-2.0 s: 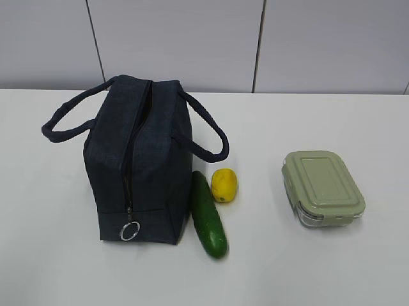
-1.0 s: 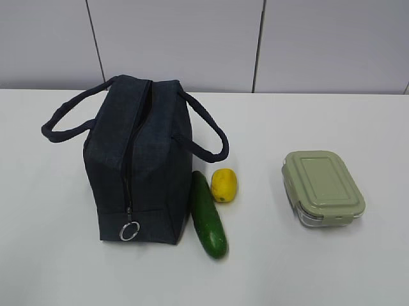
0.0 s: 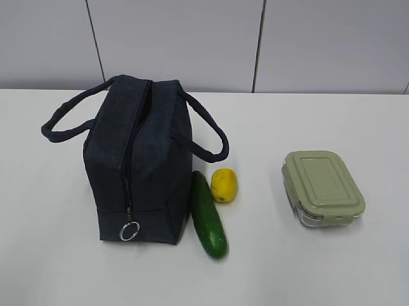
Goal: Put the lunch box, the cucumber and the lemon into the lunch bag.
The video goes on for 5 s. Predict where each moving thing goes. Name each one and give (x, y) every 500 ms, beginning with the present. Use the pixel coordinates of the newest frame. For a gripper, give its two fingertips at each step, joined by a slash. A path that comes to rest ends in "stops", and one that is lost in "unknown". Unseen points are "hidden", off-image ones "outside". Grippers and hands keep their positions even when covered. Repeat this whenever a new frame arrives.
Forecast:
robot's right gripper: outside (402, 240)/outside (329, 170)/(348, 179) (345, 143)/(364, 160) (363, 140)/(375, 163) (358, 162)/(371, 180) (355, 169)/(367, 184) (351, 175)/(364, 188) (334, 181)/(346, 194) (330, 182)/(340, 196) (332, 185)/(338, 197)

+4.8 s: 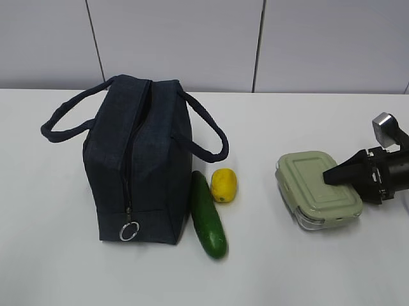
navy lunch bag: (138, 159) (138, 159) (138, 159) (138, 159) (138, 159) (138, 160) (137, 160) (136, 160) (134, 157) (131, 154) (119, 156)
robot's left gripper: outside outside outside outside (20, 126)/(38, 125) (60, 112)/(81, 110) (81, 127)/(100, 124) (84, 131)/(101, 128) (92, 129)/(96, 128) (96, 124)/(96, 124) (83, 127)/(84, 127)

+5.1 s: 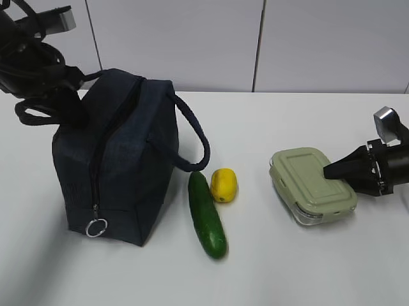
navy lunch bag: (117, 156) (105, 137) (108, 143) (112, 145) (122, 148) (134, 148) (140, 135) (140, 128) (140, 127) (139, 130) (144, 136)
lunch box with green lid: (313, 185) (310, 173) (301, 155) (284, 133) (255, 111) (232, 107) (230, 108) (230, 111) (223, 116) (209, 123) (199, 127)
robot's left gripper: (82, 124)/(83, 124) (75, 103)/(75, 103) (80, 110)/(80, 110) (79, 110)/(79, 110) (94, 113)/(94, 113) (122, 113)/(122, 113) (135, 90)/(136, 90) (145, 80)/(146, 80) (144, 84)/(145, 84) (145, 88)/(145, 88) (147, 89)/(148, 89)
robot's right gripper: (331, 178)/(337, 188) (326, 163)/(334, 172) (317, 151)/(325, 160) (301, 119)/(309, 128) (272, 90)/(280, 100) (248, 90)/(256, 101) (247, 91)/(255, 101) (247, 94)/(256, 103) (236, 107)/(245, 116) (225, 108)/(234, 117) (211, 100)/(222, 109)

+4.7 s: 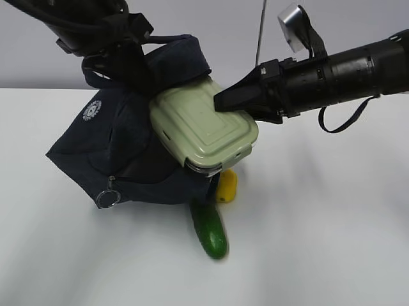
navy lunch bag: (138, 131) (149, 140) (160, 149) (149, 158) (138, 161) (143, 160) (153, 163) (141, 156) (124, 156) (110, 155) (102, 154)
lunch box with green lid: (203, 126) (195, 129) (187, 132) (162, 156) (149, 164) (152, 165) (157, 169) (146, 167) (130, 168) (113, 166) (105, 165)
green cucumber: (208, 215) (207, 215) (205, 216) (200, 217) (193, 218) (196, 219) (204, 221) (203, 221) (184, 215) (173, 213) (169, 212)
yellow lemon: (224, 185) hidden hidden hidden (220, 176) (229, 171) (252, 167) (247, 169) stops
robot's left gripper: (147, 89)/(147, 89) (150, 89)/(150, 89) (160, 99)/(160, 99) (160, 102)/(161, 102) (163, 108)/(163, 108) (163, 108)/(163, 108) (160, 108)/(160, 108) (139, 100)/(139, 100) (119, 102)/(119, 102) (104, 107)/(104, 107) (85, 104)/(85, 104)
robot's right gripper: (217, 104)/(227, 113) (207, 96)/(218, 105) (196, 109)/(208, 117) (166, 132)/(179, 138) (159, 140)/(172, 145) (158, 138)/(172, 143) (156, 140)/(170, 145) (186, 115)/(196, 124) (202, 88)/(213, 96) (211, 108)/(224, 114) (206, 132)/(222, 137)

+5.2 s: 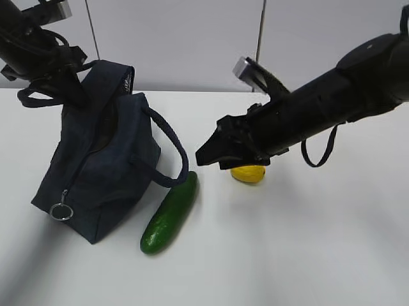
navy lunch bag: (101, 154) (98, 152) (98, 150) (99, 149) (99, 148) stops
green cucumber: (169, 212) (169, 212) (169, 212) (169, 212) (169, 212) (169, 212) (166, 212) (158, 216) (143, 228) (135, 227) (135, 198)
robot's left gripper: (81, 104)/(81, 104) (67, 103)/(68, 103) (68, 99)/(69, 99) (69, 97)/(69, 97) (71, 96)/(71, 96) (72, 95)/(72, 95) (74, 94)/(75, 94) (75, 94)/(75, 94) (75, 94)/(75, 94) (75, 93)/(75, 93) (74, 100)/(74, 100)
robot's right gripper: (202, 158)/(220, 162) (170, 186)/(193, 190) (169, 179)/(193, 187) (146, 196)/(172, 203) (161, 196)/(187, 204) (153, 210)/(180, 220) (152, 211)/(177, 222) (149, 218)/(164, 226) (135, 231)/(151, 234) (126, 243)/(144, 243) (125, 205)/(144, 204)

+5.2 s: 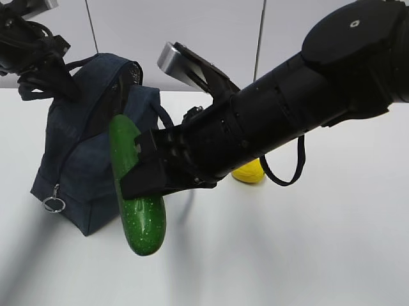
navy lunch bag: (98, 145) (104, 140) (114, 141) (118, 141) (120, 141) stops
lunch box with green lid: hidden (108, 155) (120, 157) (124, 156) stops
green cucumber: (137, 185) (139, 138) (139, 137) (136, 129) (137, 133) (142, 137) (147, 140) (149, 142) (149, 142) hidden hidden
robot's left gripper: (73, 98)/(73, 98) (79, 90)/(79, 90) (100, 92)/(100, 92) (101, 91)/(101, 91) (101, 91)/(101, 91) (101, 92)/(101, 91) (99, 92)/(99, 92) (98, 93)/(99, 93) stops
robot's right gripper: (128, 192)/(146, 192) (131, 144)/(148, 147) (131, 135)/(146, 141) (125, 134)/(140, 141) (116, 133)/(143, 142) (131, 95)/(162, 105) (197, 86)/(221, 79) (273, 123)/(287, 103) (261, 164)/(273, 146) (243, 165)/(253, 147) (239, 169)/(249, 152)

